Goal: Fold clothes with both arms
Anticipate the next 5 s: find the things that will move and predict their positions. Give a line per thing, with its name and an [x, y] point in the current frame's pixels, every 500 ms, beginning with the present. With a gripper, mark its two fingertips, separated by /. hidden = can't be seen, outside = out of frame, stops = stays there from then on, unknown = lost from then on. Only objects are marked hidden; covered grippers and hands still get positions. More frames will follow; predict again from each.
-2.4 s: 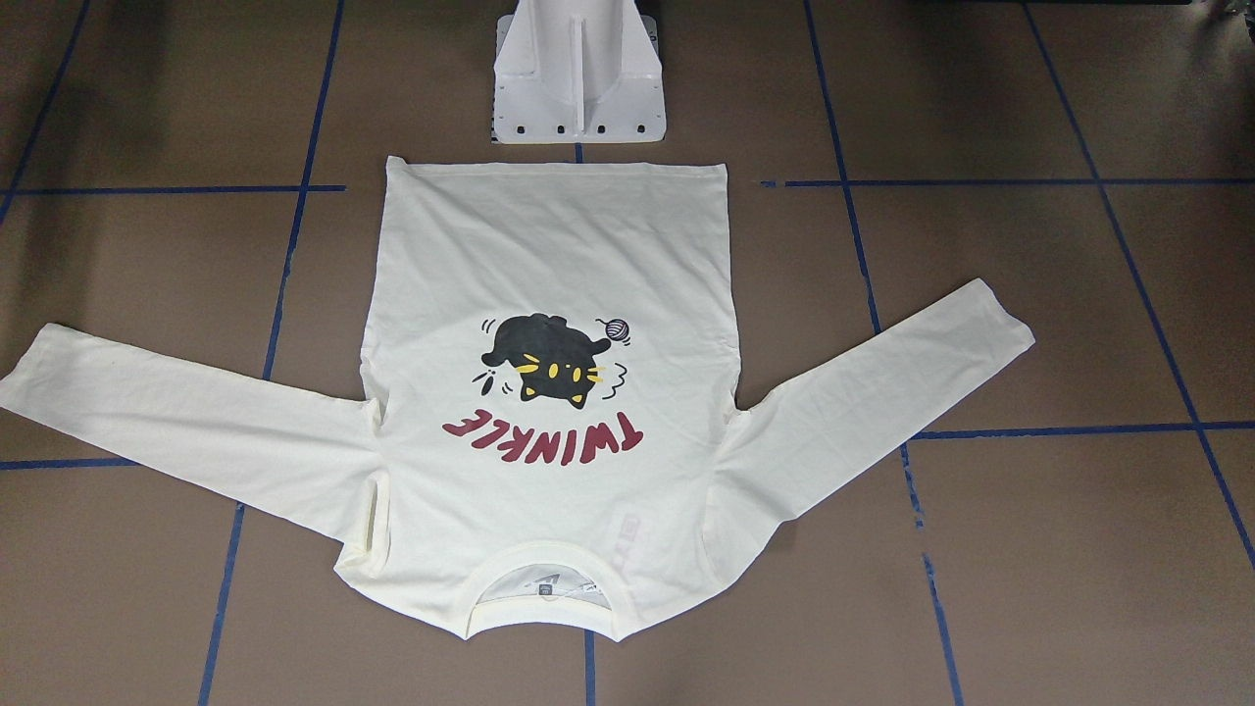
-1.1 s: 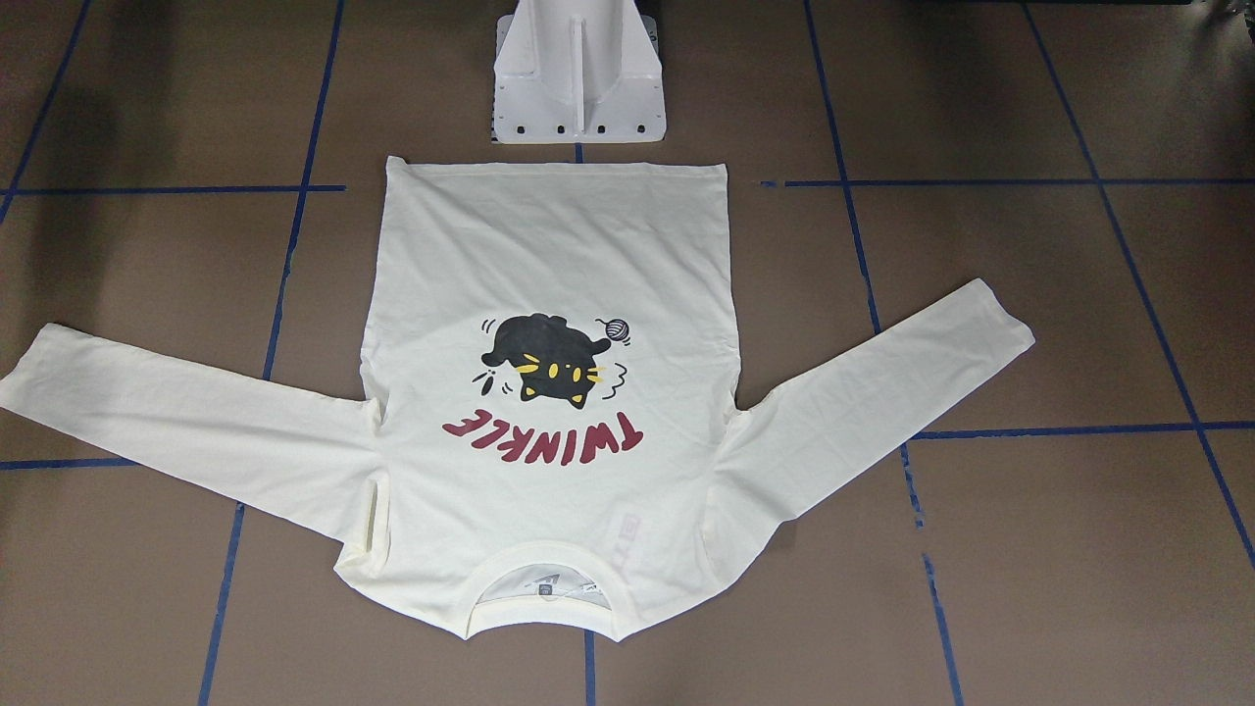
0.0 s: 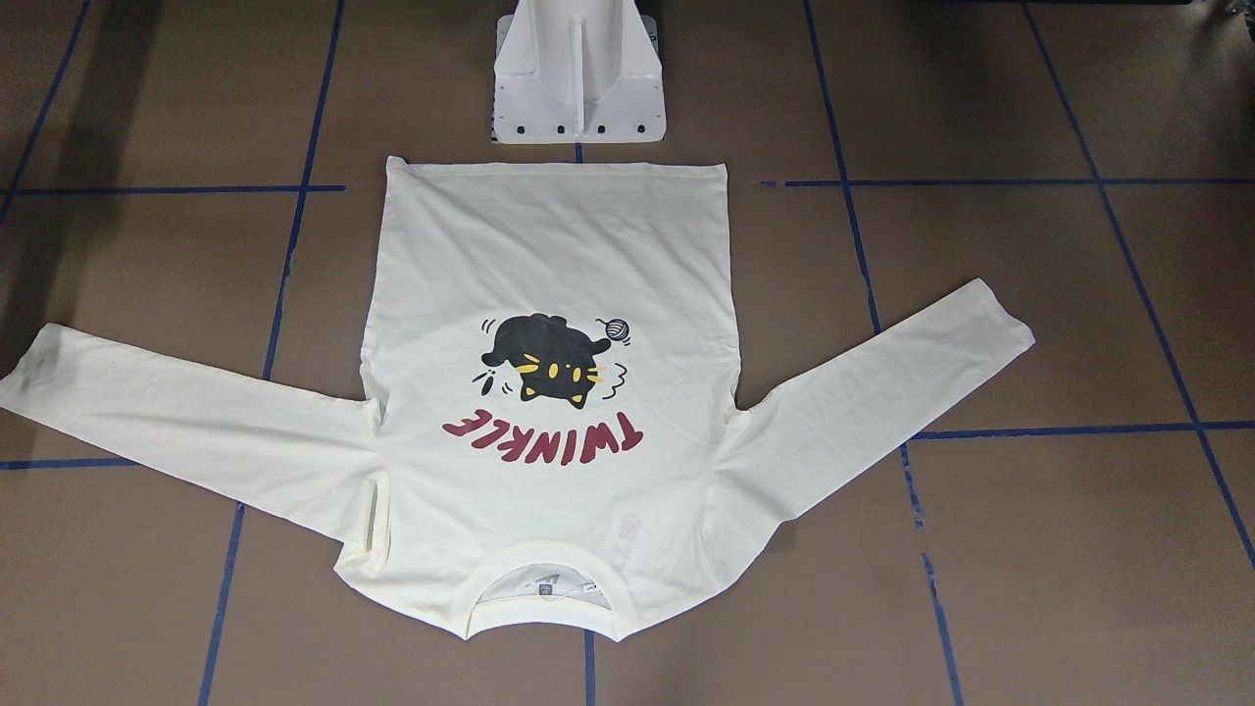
white long-sleeve shirt: [549, 400] [549, 400] [550, 401] [552, 401] [553, 402] [566, 402] [578, 401] [587, 400] [597, 399] stops
robot's right gripper: outside [16, 399]/outside [19, 396]/outside [8, 401]/[6, 401] [54, 390]/[53, 390] [270, 343]/[269, 343] [488, 282]/[488, 282] [595, 232]/[594, 233] [705, 263]/[704, 263] [736, 284]/[735, 284] [756, 322]/[755, 322]

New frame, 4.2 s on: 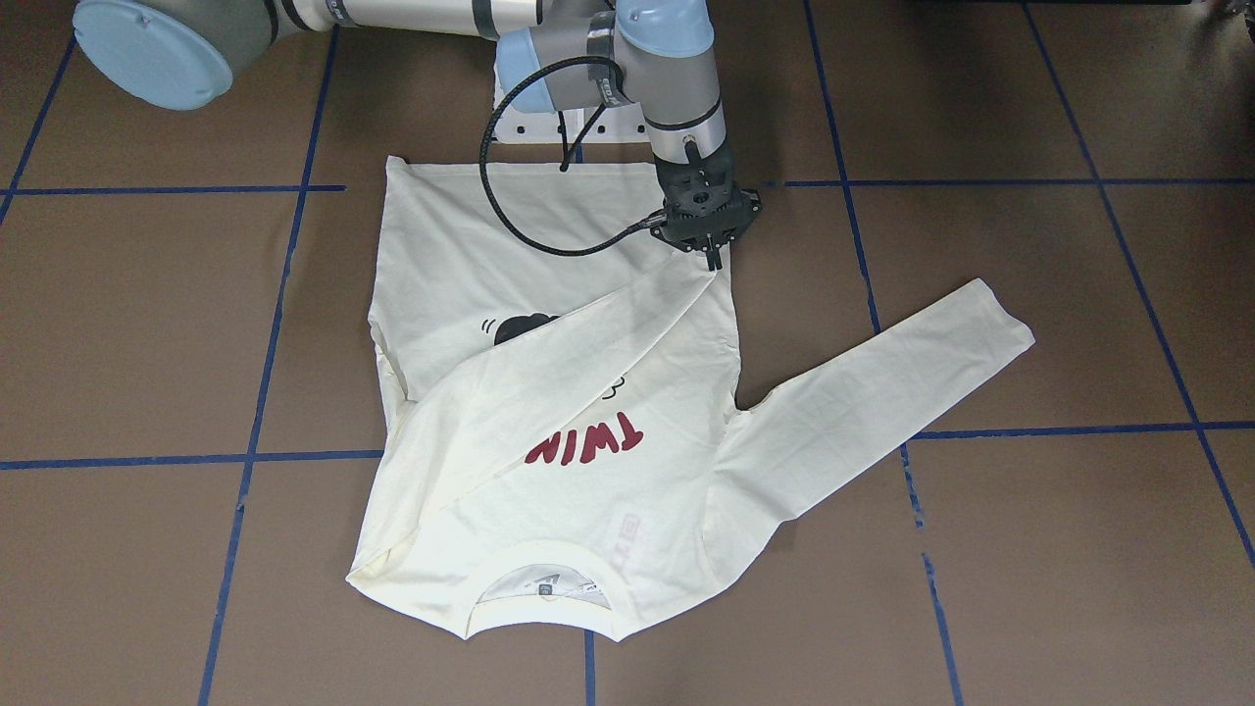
robot's left gripper: outside outside outside outside [1208, 313]/[1140, 301] [1104, 322]/[1043, 316] [1072, 330]/[1022, 325] [1056, 339]/[1008, 334] [1048, 341]/[1006, 337] [1035, 341]/[1014, 339] [1013, 340]/[1013, 340]
robot's right gripper: [715, 268]/[714, 269] [747, 297]/[746, 297] [755, 328]/[754, 328] [783, 322]/[747, 329] [713, 289]/[640, 307] [505, 307]/[435, 320] [416, 311]/[348, 322] [408, 311]/[340, 321] stops

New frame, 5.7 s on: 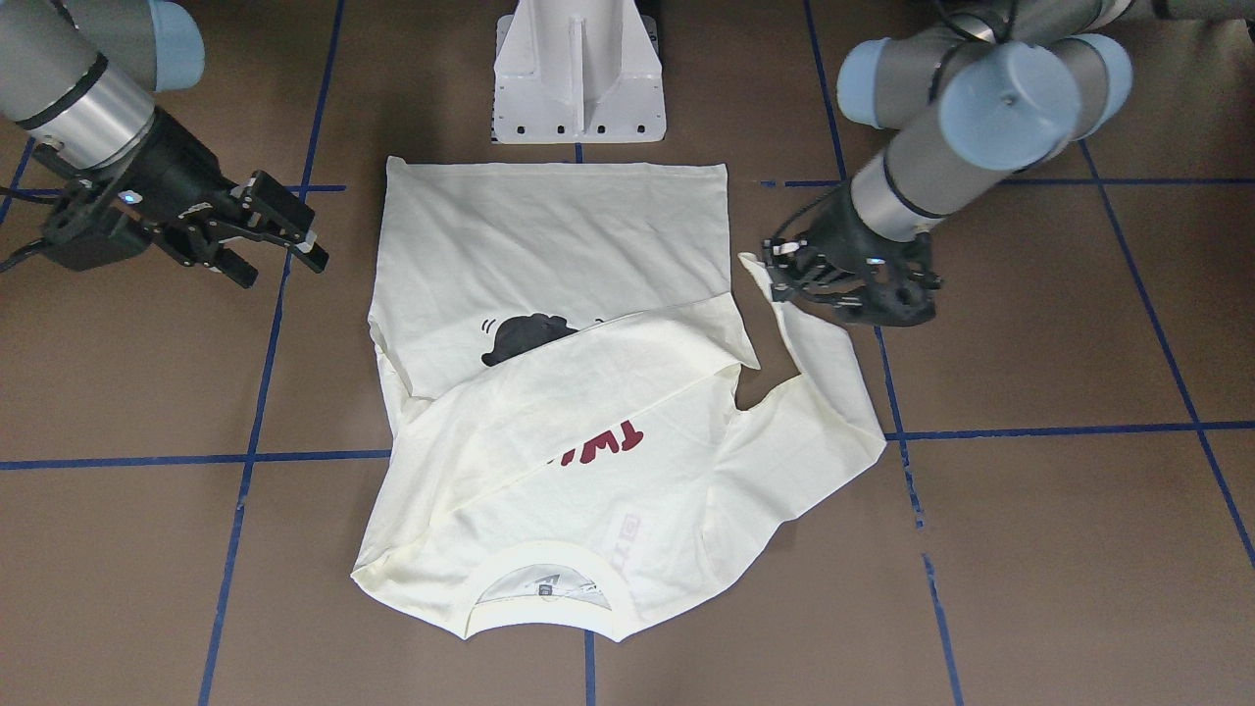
white long-sleeve shirt: [582, 400] [569, 400] [555, 400] stops
robot's left gripper: [784, 300]/[783, 300] [498, 323]/[498, 323] [395, 324]/[394, 324] [385, 341]/[373, 340] [501, 332]/[445, 330] [650, 337]/[599, 330] [682, 340]/[632, 335] [687, 341]/[636, 335] [686, 340]/[636, 335] [693, 329]/[641, 325] [718, 239]/[673, 239]
robot's right gripper: [328, 268]/[261, 283] [194, 264]/[126, 284] [142, 263]/[75, 282] [142, 266]/[75, 284] [260, 264]/[194, 273] [406, 220]/[350, 218] [439, 183]/[391, 176] [421, 173]/[380, 162] [408, 173]/[383, 165] [398, 170]/[397, 170] [399, 163]/[398, 163]

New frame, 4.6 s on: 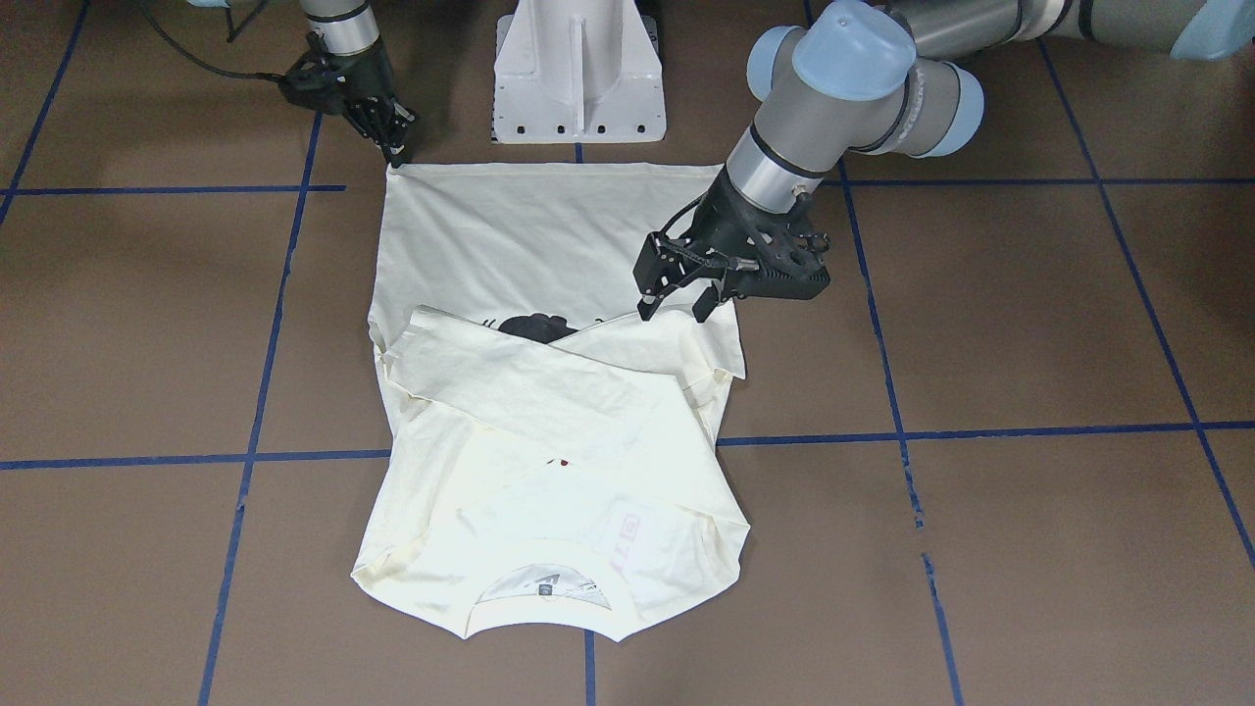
white long-sleeve shirt: [553, 400] [553, 400] [553, 400] [553, 400] [553, 400] [553, 400] [553, 400] [558, 410] [563, 419] [567, 429] [571, 445]
robot's left gripper: [694, 320]/[643, 317] [720, 229]/[677, 230] [736, 186]/[698, 195] [735, 173]/[701, 183] [732, 174]/[705, 182] [721, 178]/[718, 179] [721, 152]/[720, 152] [726, 124]/[725, 124] [714, 144]/[713, 144] [753, 288]/[753, 289] [799, 418]/[798, 419]
robot's right gripper: [398, 169]/[397, 169] [399, 163]/[397, 163] [397, 163]/[396, 163] [397, 163]/[396, 163] [397, 163]/[396, 163] [397, 163]/[396, 163] [393, 159]/[392, 159] [385, 144]/[384, 144] [394, 158]/[393, 157] [397, 286]/[396, 286] [374, 437]/[372, 437]

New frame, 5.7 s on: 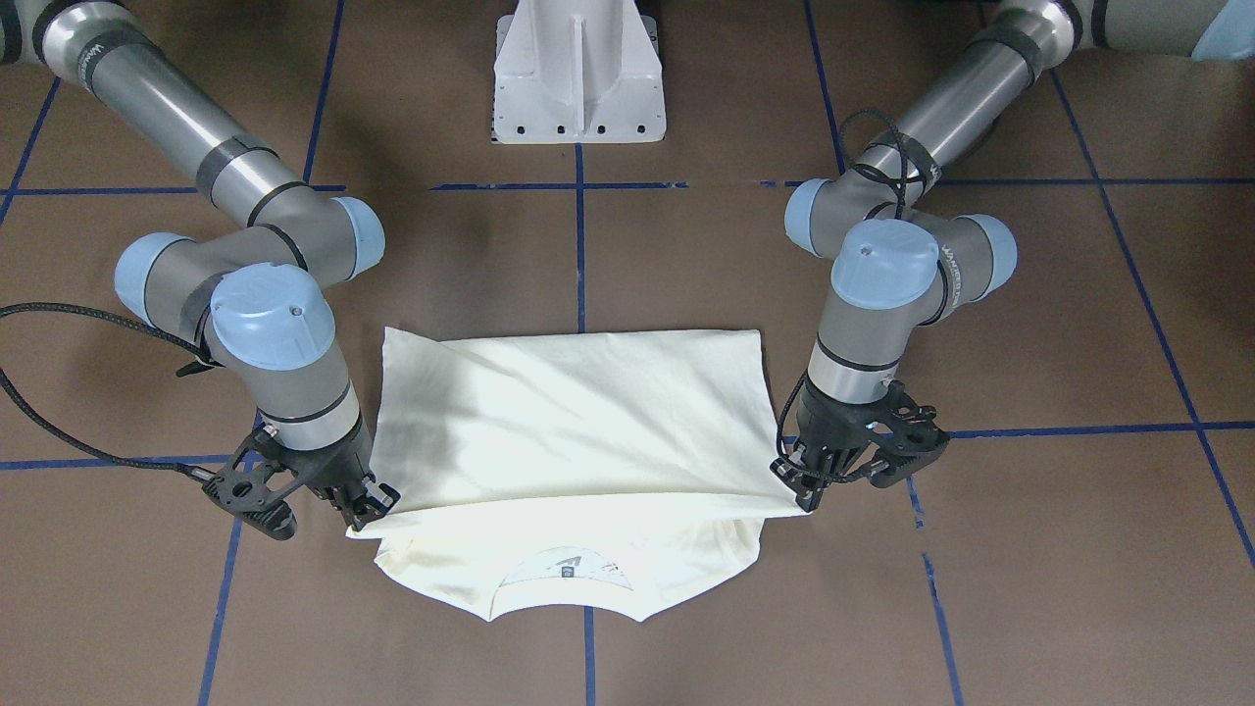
white long-sleeve shirt: [577, 467] [582, 474] [583, 475] [584, 476] [584, 477] [584, 477] [584, 477] [545, 407] [506, 337] [471, 275] [471, 275]
robot's left gripper: [807, 509]/[806, 509] [818, 513]/[818, 513] [833, 504]/[831, 505] [839, 492]/[811, 503] [831, 473]/[793, 484] [833, 464]/[795, 475] [831, 463]/[793, 474] [833, 465]/[795, 477] [821, 461]/[783, 471] [739, 377]/[700, 378] [688, 274]/[654, 279]
robot's right gripper: [359, 525]/[357, 524] [375, 541]/[374, 540] [381, 551]/[380, 550] [404, 555]/[376, 540] [420, 425]/[373, 405] [425, 370]/[380, 350] [423, 376]/[382, 357] [405, 357]/[403, 357] [409, 224]/[407, 224] [412, 94]/[404, 93] [423, 114]/[378, 103]

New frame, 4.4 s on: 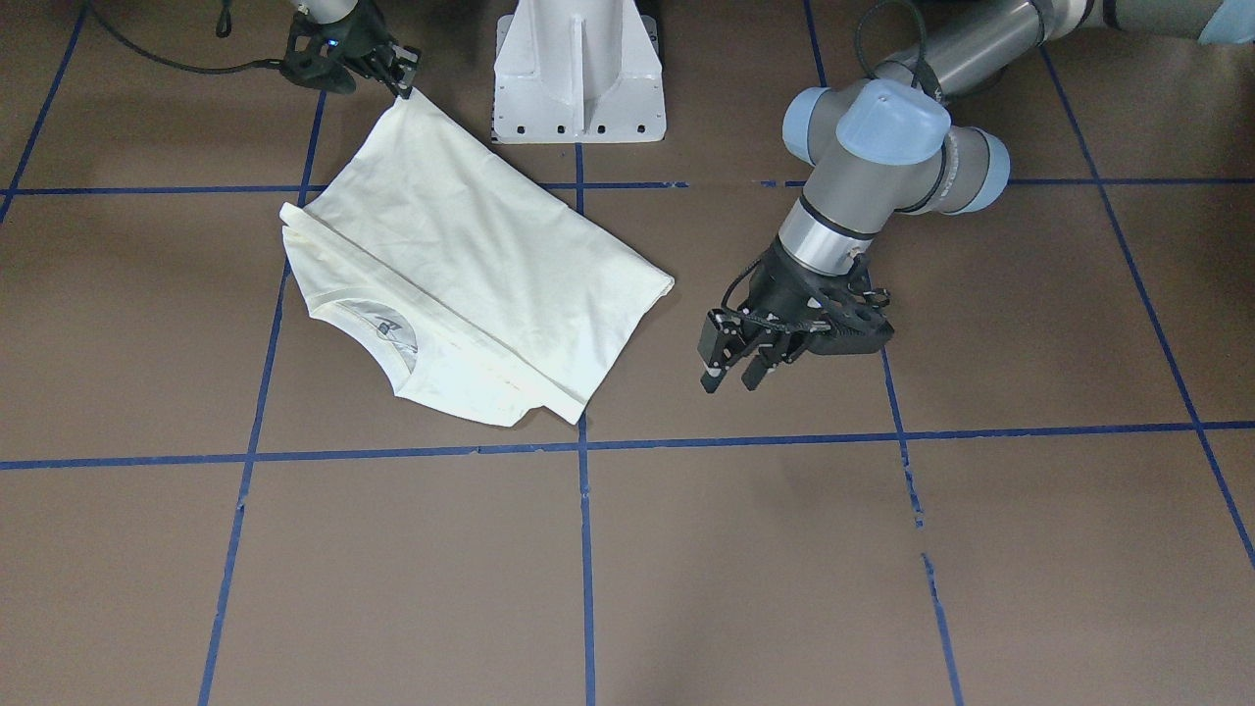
white long-sleeve shirt: [471, 275] [471, 275] [471, 275] [471, 275] [484, 288] [507, 311] [528, 338] [544, 375] [561, 413] stops
robot's left gripper: [748, 391]/[709, 394] [695, 285]/[659, 289] [665, 250]/[636, 260] [662, 255]/[636, 265] [660, 272]/[643, 279] [661, 297]/[660, 297] [686, 418]/[685, 419] [672, 538]/[671, 538] [693, 475]/[663, 480] [732, 393]/[701, 393] [738, 387]/[708, 387]
robot's right gripper: [409, 100]/[405, 99] [423, 108]/[382, 98] [412, 167]/[363, 151] [415, 189]/[366, 171] [414, 194]/[365, 175] [413, 197]/[364, 178] [431, 204]/[382, 186] [462, 234]/[414, 218] [491, 238]/[438, 227] [517, 254]/[454, 256] [511, 259]/[448, 266]

